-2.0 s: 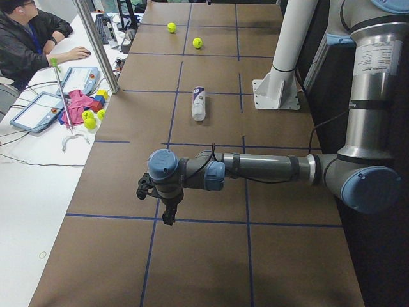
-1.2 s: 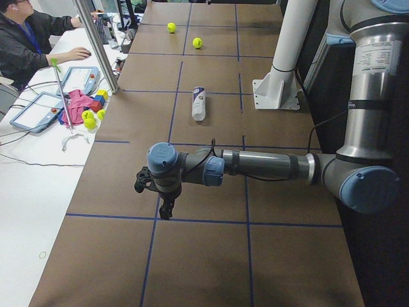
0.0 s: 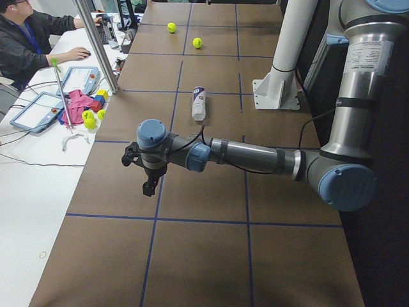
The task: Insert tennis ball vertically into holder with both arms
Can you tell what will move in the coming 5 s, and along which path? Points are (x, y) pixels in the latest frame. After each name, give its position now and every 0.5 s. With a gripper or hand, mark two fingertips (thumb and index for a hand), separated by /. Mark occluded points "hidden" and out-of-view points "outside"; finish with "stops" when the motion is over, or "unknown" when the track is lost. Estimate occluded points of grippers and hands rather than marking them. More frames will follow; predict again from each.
robot's left gripper: (153, 194)/(164, 174) (147, 160)/(161, 146) (153, 122)/(169, 113) (168, 90)/(184, 85) (182, 77)/(197, 73) (187, 72)/(202, 71) (189, 77)/(204, 77) (190, 84)/(205, 84) (194, 91)/(209, 90) (195, 93)/(209, 93) (193, 93)/(208, 94)

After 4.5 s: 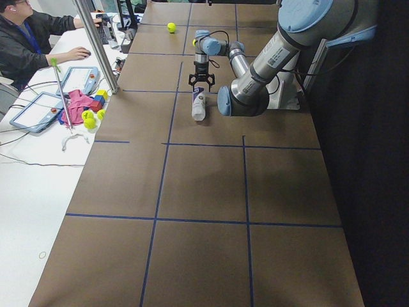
clear tennis ball can: (199, 104) (199, 104) (199, 104) (199, 104) (199, 99) (198, 95) (197, 87) (194, 71) (195, 69) stops
robot's left gripper: (195, 93)/(209, 93) (193, 94)/(208, 94) (193, 99)/(207, 99) (193, 100)/(207, 100) (195, 101)/(205, 101) (195, 99)/(205, 99) (192, 83)/(202, 83) (187, 64)/(198, 64) (188, 55)/(199, 55) (188, 56)/(200, 55) (189, 51)/(201, 49)

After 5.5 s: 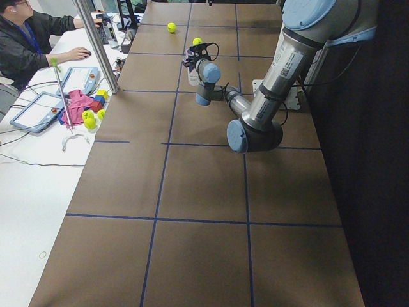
clear tennis ball can: (193, 68) (193, 75) (193, 78) (194, 79) stops
robot's left gripper: (186, 59)/(198, 55) (185, 67)/(197, 64) (187, 72)/(199, 69) stops
robot's right gripper: (208, 5)/(207, 1) (208, 5)/(207, 0) (207, 5)/outside (199, 3)/outside (189, 14)/(188, 9) (189, 31)/(188, 25) (195, 39)/(194, 32) (199, 44)/(197, 37) (198, 47)/(196, 40) (197, 47)/(196, 42) (195, 43)/(194, 39)

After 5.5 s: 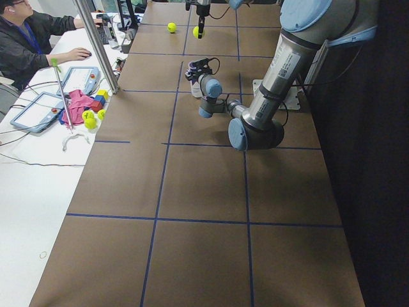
yellow tennis ball: (199, 32) (200, 38) (199, 45) (196, 54) (196, 71) (197, 89) stops
hand on the left: (82, 51)/(91, 52) (82, 51)/(91, 52) (82, 51)/(91, 52) (82, 51)/(91, 52) (82, 51)/(91, 52) (82, 51)/(91, 52) (80, 50)/(89, 51) (74, 46)/(82, 48) (69, 43)/(76, 45) (64, 41)/(71, 42) (63, 39)/(72, 40)
hand on the right: (98, 25)/(102, 19) (98, 25)/(102, 19) (98, 25)/(102, 19) (98, 25)/(102, 19) (97, 27)/(102, 23) (96, 29)/(102, 27) (81, 31)/(87, 29) (73, 34)/(79, 33) (65, 37)/(72, 37) (60, 39)/(67, 40) (63, 37)/(70, 39)
robot's right gripper: (199, 39)/(199, 34) (202, 43)/(203, 39) (195, 53)/(198, 48) (196, 61)/(198, 55) (196, 62)/(198, 56) (196, 62)/(199, 54) (194, 59)/(197, 51) (186, 46)/(186, 38) (179, 28)/(177, 20) (175, 17)/(171, 10) (173, 21)/(169, 15)

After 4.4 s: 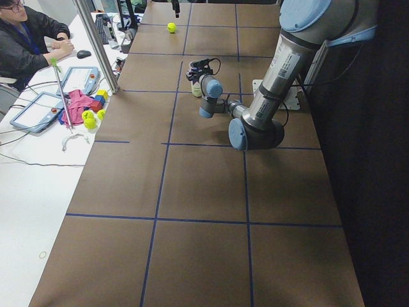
yellow tennis ball: (171, 28) (171, 28) (171, 28) (171, 28) (171, 28) (171, 28) (171, 28) (169, 26) (166, 24) (170, 27) (181, 32)
hand on the right: (59, 39)/(66, 40) (62, 37)/(70, 40) (65, 36)/(73, 39) stops
robot's right gripper: (176, 19)/(173, 12) (173, 19)/(169, 14) (175, 24)/(170, 19) (174, 26)/(170, 20) (173, 27)/(168, 21) (173, 30)/(168, 24) (174, 32)/(168, 26) (172, 32)/(168, 27) (167, 30)/(164, 25) (165, 24)/(164, 19) (179, 28)/(179, 24)

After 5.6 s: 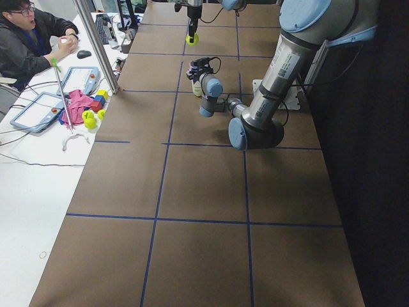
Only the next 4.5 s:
yellow tennis ball: (192, 39) (193, 43) (194, 47) (195, 54) (196, 65) (196, 77) (197, 82) stops
robot's left gripper: (189, 71)/(201, 67) (190, 71)/(201, 67) (190, 71)/(201, 67) (190, 71)/(201, 67) (190, 71)/(201, 67) (189, 71)/(201, 67) (188, 70)/(201, 65) (188, 65)/(202, 61) (187, 58)/(202, 54) (178, 58)/(192, 54)
robot's right gripper: (191, 43)/(192, 38) (191, 50)/(193, 44) (193, 53)/(195, 48) (193, 54)/(196, 47) (194, 55)/(197, 46) (194, 52)/(196, 44) (188, 41)/(188, 34) (186, 38)/(185, 30) (184, 33)/(182, 24) (183, 21)/(180, 14)

